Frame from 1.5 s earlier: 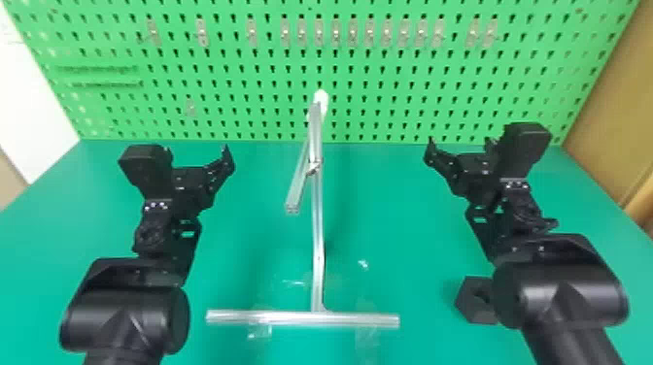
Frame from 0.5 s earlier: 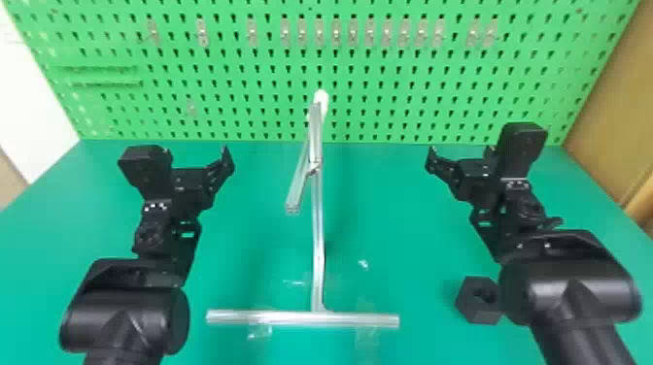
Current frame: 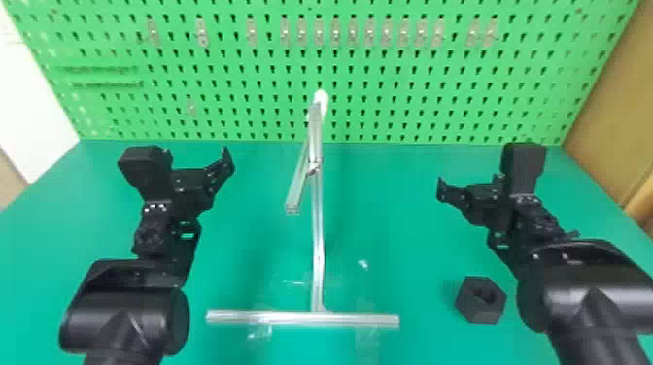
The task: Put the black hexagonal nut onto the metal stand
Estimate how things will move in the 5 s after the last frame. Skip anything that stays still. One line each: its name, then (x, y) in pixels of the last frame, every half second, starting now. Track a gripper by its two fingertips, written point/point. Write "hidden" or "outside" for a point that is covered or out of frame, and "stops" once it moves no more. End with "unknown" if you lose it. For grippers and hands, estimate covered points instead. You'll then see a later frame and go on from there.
black hexagonal nut: (481, 300) (481, 300) (481, 300) (481, 300) (481, 300) (480, 300) (479, 302) (479, 304) (482, 301) (483, 281) (481, 234)
robot's right gripper: (442, 177)/(492, 173) (455, 212)/(504, 208) (470, 238)/(519, 235) (478, 263)/(527, 261) (480, 275)/(530, 274) (480, 285)/(528, 285) (480, 286)/(527, 286) (480, 291)/(525, 291) (489, 292)/(506, 292) (491, 289)/(506, 289) (494, 245)/(508, 243)

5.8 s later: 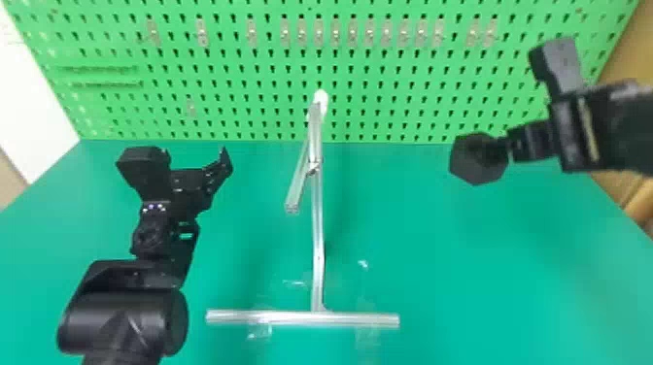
black hexagonal nut: (479, 159) (457, 100) (420, 78) (380, 65) (344, 63) (324, 75) (318, 85) (316, 92) (315, 98) (314, 105) (318, 134)
robot's right gripper: (482, 144)/(495, 140) (460, 81)/(472, 75) (416, 56)/(427, 49) (379, 43)/(389, 36) (340, 48)/(350, 41) (319, 60)/(329, 53) (315, 72)/(324, 66) (312, 80)/(322, 75) (311, 86)/(321, 80) (311, 89)/(320, 83) (306, 92)/(332, 76)

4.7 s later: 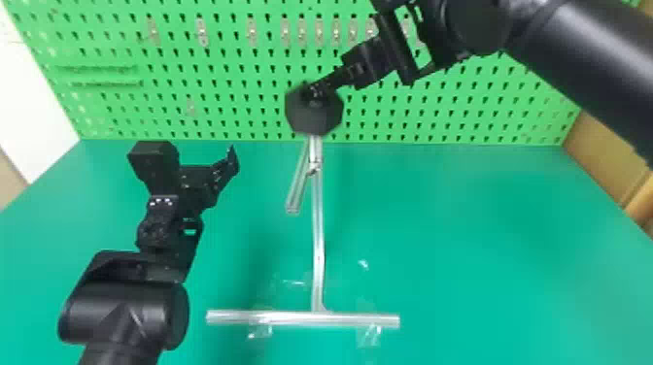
black hexagonal nut: (313, 109) (320, 151) stops
robot's right gripper: (309, 90)/(322, 82) (306, 92)/(339, 73) (304, 79)/(339, 61) outside (388, 9)/(427, 14) (437, 93)/(485, 99) (452, 125)/(510, 128) (442, 144)/(499, 145) (441, 150)/(498, 151) stops

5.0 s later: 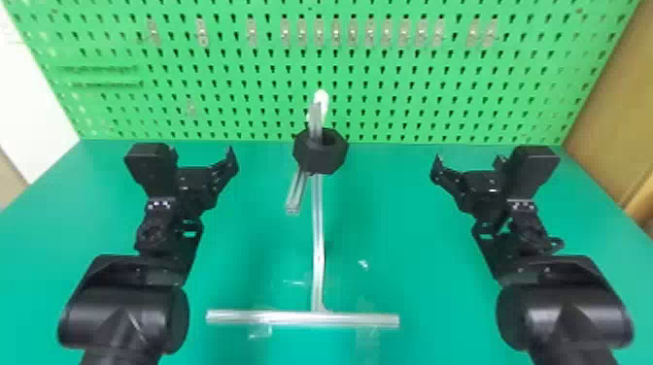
robot's right gripper: (440, 152)/(496, 154) (440, 152)/(496, 154) (437, 159)/(493, 160) (440, 160)/(496, 157) (441, 159)/(499, 155) (448, 156)/(506, 154) stops

